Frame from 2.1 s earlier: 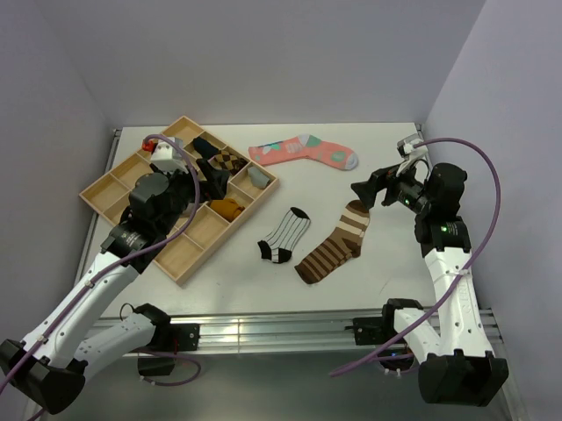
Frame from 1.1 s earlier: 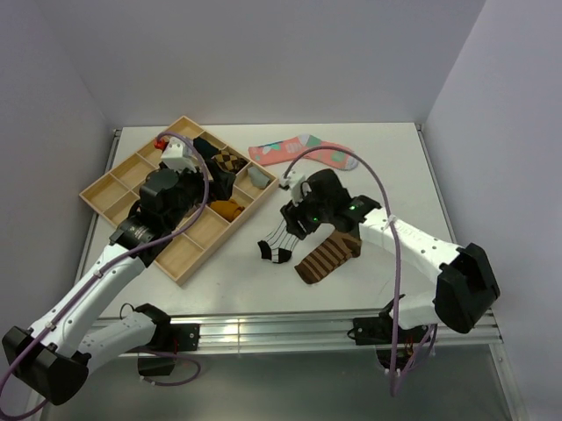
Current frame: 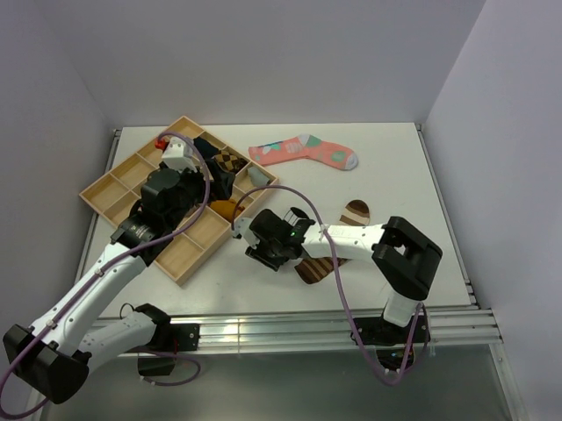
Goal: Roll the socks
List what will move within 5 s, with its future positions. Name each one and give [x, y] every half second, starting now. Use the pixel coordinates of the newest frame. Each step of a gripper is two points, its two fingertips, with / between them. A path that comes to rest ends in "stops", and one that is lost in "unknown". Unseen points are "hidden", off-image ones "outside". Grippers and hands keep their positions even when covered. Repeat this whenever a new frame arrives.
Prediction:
white pinstriped sock: [284, 236] [284, 236] [286, 238] [288, 240] [289, 235] [289, 235] [290, 234] [290, 234] stops
brown striped sock: [335, 246] [335, 246] [335, 246] [335, 246] [335, 246] [335, 246] [335, 246] [335, 246] [335, 246] [338, 247] [355, 239]
robot's left gripper: [203, 174]/[232, 174] [203, 176]/[232, 175] [227, 191]/[245, 190] [259, 219]/[266, 222] [271, 237]/[277, 241] [283, 243]/[290, 247] [286, 247]/[292, 251] [289, 249]/[291, 251] stops
robot's right gripper: [266, 264]/[270, 256] [267, 263]/[270, 257] [289, 261]/[290, 260] [293, 266]/[293, 266] [292, 257]/[292, 257] [292, 255]/[292, 255] [293, 252]/[293, 252] [293, 252]/[293, 252] [298, 251]/[301, 249] [320, 247]/[323, 244] [338, 243]/[341, 241]

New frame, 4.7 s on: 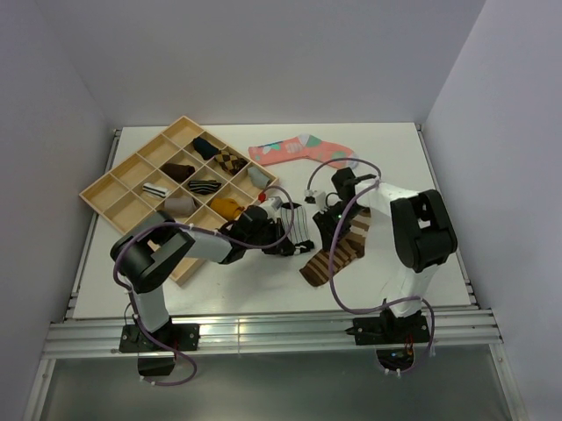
white pinstriped sock: [296, 231] [294, 234] [295, 245] [295, 246] [295, 247] [295, 248] [296, 252] [298, 255] stops
brown striped sock: [340, 247] [361, 235] stops
robot's left gripper: [294, 248]/[294, 248] [291, 253]/[291, 253] [292, 266]/[292, 266] [292, 267]/[292, 267] [293, 268]/[293, 268] [294, 268]/[294, 268] [292, 269]/[293, 268] [282, 259]/[284, 258] [285, 249]/[288, 249] [294, 259]/[302, 265] [299, 264]/[305, 270]
robot's right gripper: [325, 249]/[328, 246] [345, 237]/[349, 234] [317, 245]/[319, 236] [304, 272]/[303, 260] [299, 274]/[298, 262] [300, 278]/[298, 269] [297, 274]/[297, 273] [304, 280]/[304, 280] [306, 273]/[306, 273] stops

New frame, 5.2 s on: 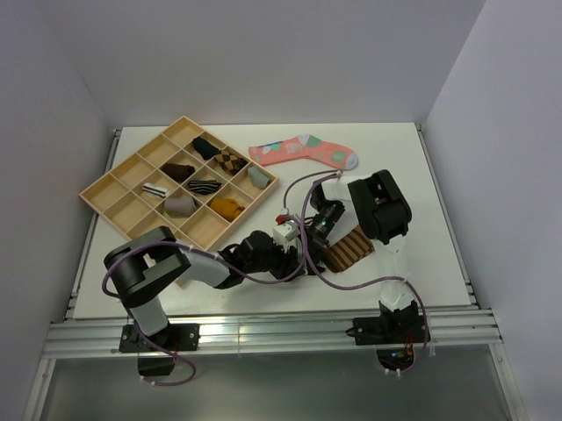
robot's left gripper: [298, 265]/[305, 271] [304, 267]/[304, 267] [298, 270]/[298, 270] [299, 270]/[299, 270] [298, 273]/[298, 273] [299, 274]/[299, 274] [287, 256]/[290, 254] [273, 251]/[278, 251] [295, 259]/[301, 263] [302, 271]/[308, 276] [300, 270]/[308, 277]
robot's right gripper: [309, 271]/[309, 271] [312, 270]/[313, 268] [325, 257]/[327, 250] [315, 266]/[316, 253] [309, 284]/[307, 272] [305, 278]/[305, 276] [305, 279]/[305, 278] [305, 276]/[305, 275] [309, 277]/[309, 277] stops

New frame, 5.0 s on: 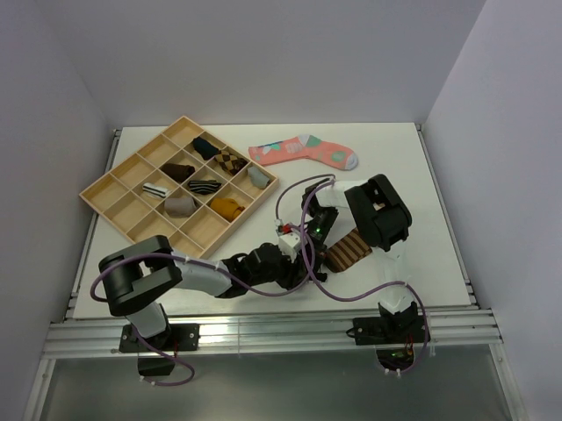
white pinstriped sock: [306, 261] [309, 262] [312, 262] [307, 260] [297, 259] [297, 261] [297, 262] [297, 263] [297, 266] stops
brown striped sock: [362, 236] [362, 236] [363, 236] [370, 233] [378, 230] stops
robot's left gripper: [301, 270]/[308, 277] [307, 273]/[308, 274] [312, 272]/[312, 272] [307, 269]/[307, 269] [293, 269]/[293, 269] [294, 278]/[294, 278] [295, 281]/[295, 281] [295, 280]/[295, 280] [296, 281]/[296, 281] [295, 277]/[298, 275] [288, 268]/[292, 266]
robot's right gripper: [311, 279]/[311, 278] [312, 278]/[313, 278] [316, 271]/[317, 266] [331, 258]/[334, 254] [342, 253]/[345, 249] [324, 262]/[324, 253] [309, 285]/[307, 276] [304, 287]/[302, 281] [303, 285]/[302, 279] [308, 278]/[308, 276] [309, 277]/[309, 275]

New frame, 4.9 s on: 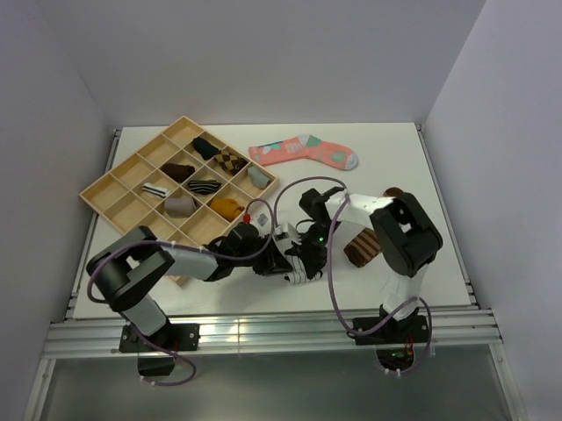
robot's left gripper: [288, 269]/[292, 267] [290, 265]/[297, 268] [293, 265]/[301, 270] [301, 273]/[302, 274] [307, 274]/[307, 274] [304, 277]/[304, 277] [303, 280]/[303, 280] [301, 282]/[301, 282] [298, 282]/[300, 281] [282, 265]/[288, 263] [273, 257]/[278, 258]
robot's right gripper: [309, 277]/[309, 275] [308, 277]/[308, 275] [308, 277]/[308, 275] [308, 276]/[309, 275] [313, 276]/[315, 271] [326, 252]/[328, 244] [321, 278]/[320, 268] [314, 288]/[312, 279] [310, 285]/[309, 282] [309, 280]/[309, 278] [309, 278]/[309, 276]

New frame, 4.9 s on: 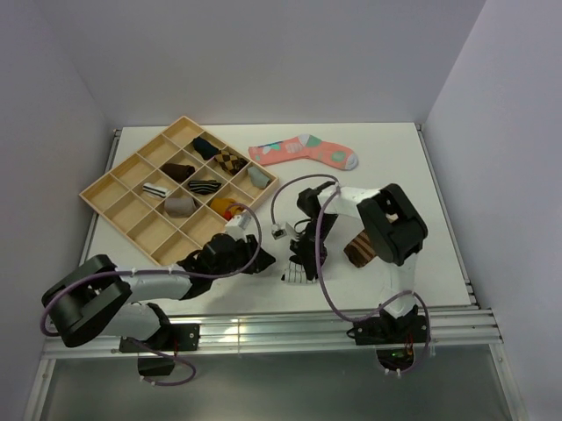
robot's left gripper: [270, 258]/[274, 258] [295, 253]/[300, 256] [299, 267]/[303, 270] [301, 270]/[303, 272] [307, 271]/[308, 271] [306, 270]/[306, 270] [306, 269]/[306, 269] [304, 269]/[304, 269] [303, 270]/[303, 270] [289, 261]/[295, 259] [276, 246]/[283, 247]
robot's right gripper: [309, 278]/[309, 277] [310, 276]/[311, 275] [311, 276]/[312, 276] [312, 276]/[312, 276] [315, 271]/[318, 266] [332, 250]/[336, 243] [335, 265]/[337, 252] [318, 277]/[316, 263] [312, 280]/[311, 271] [307, 274]/[307, 270] [308, 270]/[308, 267]

